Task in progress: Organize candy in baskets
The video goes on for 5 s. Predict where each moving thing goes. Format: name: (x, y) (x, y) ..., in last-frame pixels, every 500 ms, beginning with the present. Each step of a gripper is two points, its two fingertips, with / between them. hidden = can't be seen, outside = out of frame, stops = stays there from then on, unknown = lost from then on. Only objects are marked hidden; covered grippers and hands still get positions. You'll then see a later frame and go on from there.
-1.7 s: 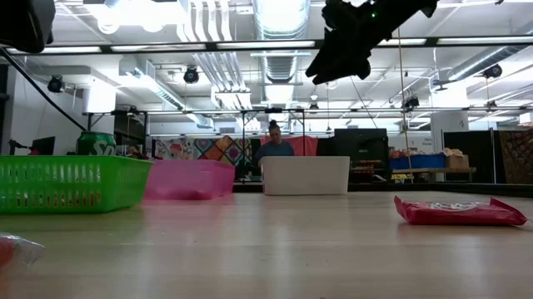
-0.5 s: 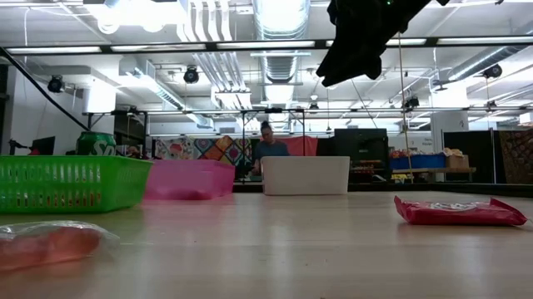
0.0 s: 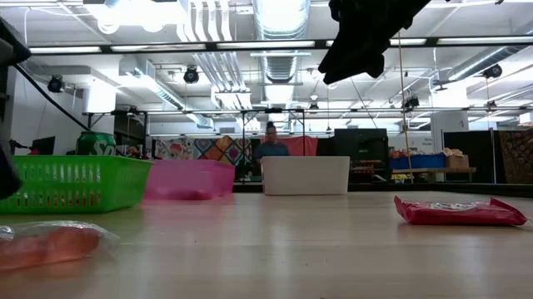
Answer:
orange candy in clear wrapper: (47, 247) (47, 247) (44, 245) (53, 172) (74, 79) (77, 139) hidden hidden hidden hidden hidden
robot's left gripper: (7, 184)/outside (58, 182)/(24, 204) (39, 231)/(5, 257) (32, 165)/(28, 166) (82, 72)/(82, 72) (75, 138)/(76, 138) (82, 118)/(86, 120) (160, 28)/(158, 23) (176, 38)/(175, 38) (188, 40)/(188, 40) (198, 25)/(198, 25)
robot's right gripper: (321, 73)/(325, 83) (323, 75)/(327, 85) (326, 81)/(330, 90) (326, 81)/(330, 90) (326, 80)/(330, 90) (326, 81)/(331, 91) (329, 71)/(333, 85) (390, 74)/(380, 91) (421, 119)/(402, 127) (442, 132)/(419, 142) (460, 189)/(434, 189)

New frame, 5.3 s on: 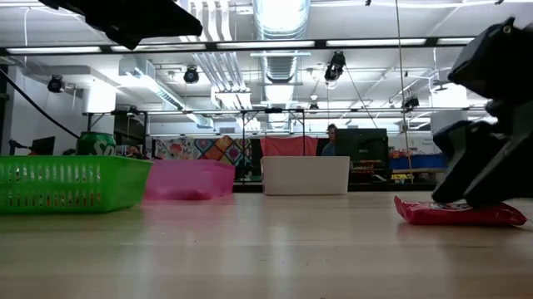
red candy packet: (460, 213) (453, 211) (390, 157) (323, 118) (279, 105) hidden hidden hidden hidden hidden hidden
robot's left gripper: (198, 26)/(198, 26) (197, 27)/(197, 27) (194, 33)/(194, 33) (170, 36)/(170, 36) (153, 36)/(153, 36) (153, 17)/(153, 17) (155, 23)/(155, 23) (164, 34)/(164, 34) (171, 44)/(171, 44) stops
robot's right gripper: (476, 205)/(445, 204) (470, 252)/(452, 245) (435, 204)/(429, 203) (319, 116)/(319, 118) (250, 106)/(252, 107) (208, 128)/(212, 128) (200, 146)/(211, 145) (250, 113)/(256, 121) (401, 119)/(403, 125) outside outside

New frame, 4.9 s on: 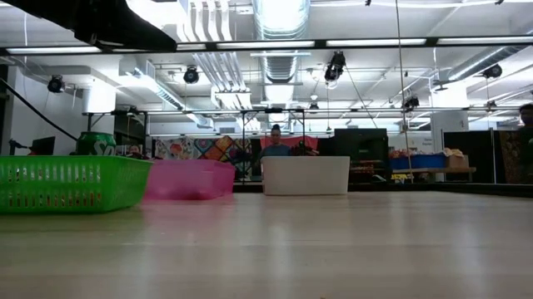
red candy packet: hidden hidden hidden (418, 76) (358, 16) hidden (358, 1) (340, 3) (261, 80) (248, 91) (234, 102)
robot's left gripper: (174, 44)/(174, 44) (174, 48)/(174, 48) (173, 45)/(173, 45) outside outside outside outside outside (245, 46)/(245, 46) (241, 71)/(241, 71) (241, 72)/(241, 72)
robot's right gripper: outside outside outside (411, 88)/(412, 96) outside outside outside outside (272, 60)/(270, 88) (272, 97)/(269, 113) (252, 119)/(252, 130)

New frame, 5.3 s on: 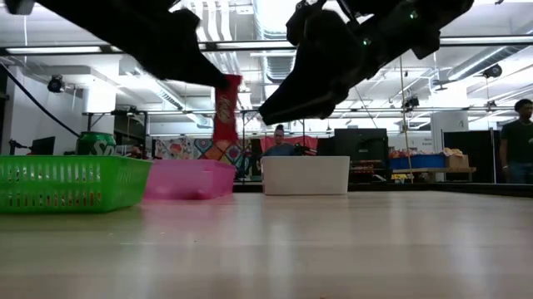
robot's left gripper: (228, 84)/(228, 84) (206, 91)/(206, 91) (185, 134)/(188, 135) (198, 125)/(203, 124) (174, 68)/(171, 66) (148, 58)/(144, 55) (134, 73)/(129, 71) (116, 53)/(110, 50) (115, 62)/(106, 58) (124, 80)/(118, 75) (125, 96)/(120, 91)
robot's right gripper: (261, 116)/(265, 124) (261, 115)/(264, 123) (261, 115)/(265, 124) (264, 109)/(262, 119) (285, 89)/(278, 95) (324, 75)/(317, 82) (364, 76)/(357, 85) (395, 64)/(387, 73) (404, 61)/(395, 71) (402, 70)/(396, 76) (409, 66)/(403, 70)

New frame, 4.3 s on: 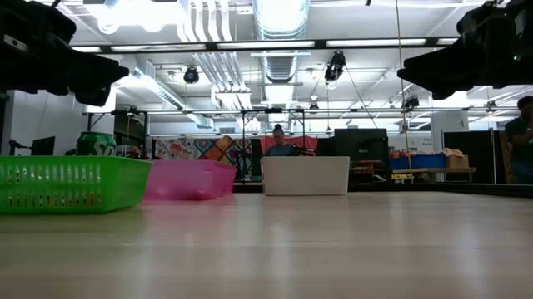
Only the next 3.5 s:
robot's left gripper: (123, 71)/(116, 67) (125, 91)/(119, 86) (125, 101)/(120, 96) (125, 103)/(120, 98) stops
robot's right gripper: (403, 77)/(396, 85) (407, 66)/(400, 71) (408, 67)/(404, 70) (414, 100)/(411, 105) (429, 81)/(423, 87) (425, 82)/(420, 87) stops

